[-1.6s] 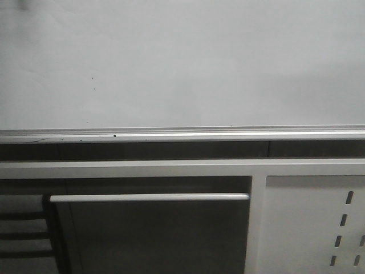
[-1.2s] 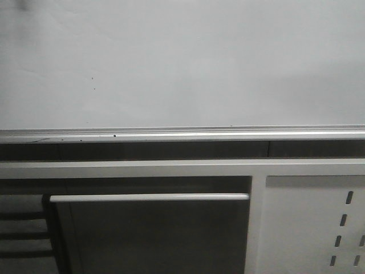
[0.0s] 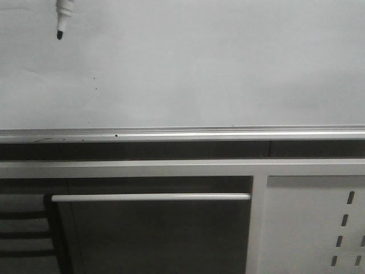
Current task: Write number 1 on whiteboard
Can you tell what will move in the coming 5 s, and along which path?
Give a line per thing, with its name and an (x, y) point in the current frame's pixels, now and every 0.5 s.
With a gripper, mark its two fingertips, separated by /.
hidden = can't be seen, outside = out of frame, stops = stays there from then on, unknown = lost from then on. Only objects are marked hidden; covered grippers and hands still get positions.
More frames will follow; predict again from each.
white marker with red magnet: (64, 15) (197, 65) (204, 57) (211, 50) (237, 35) (258, 21) (241, 13) (238, 54) (184, 41) (127, 15) (123, 22)
black robot gripper: outside (213, 84)/(198, 50) (223, 73)/(209, 40) (232, 61)/(219, 31) outside outside outside (261, 34)/(279, 43) outside outside outside

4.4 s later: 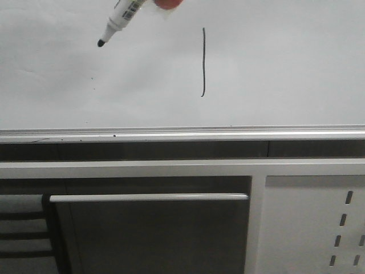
white marker with red magnet: (128, 14) (124, 21) (120, 27) hidden hidden hidden hidden hidden (57, 0) stops

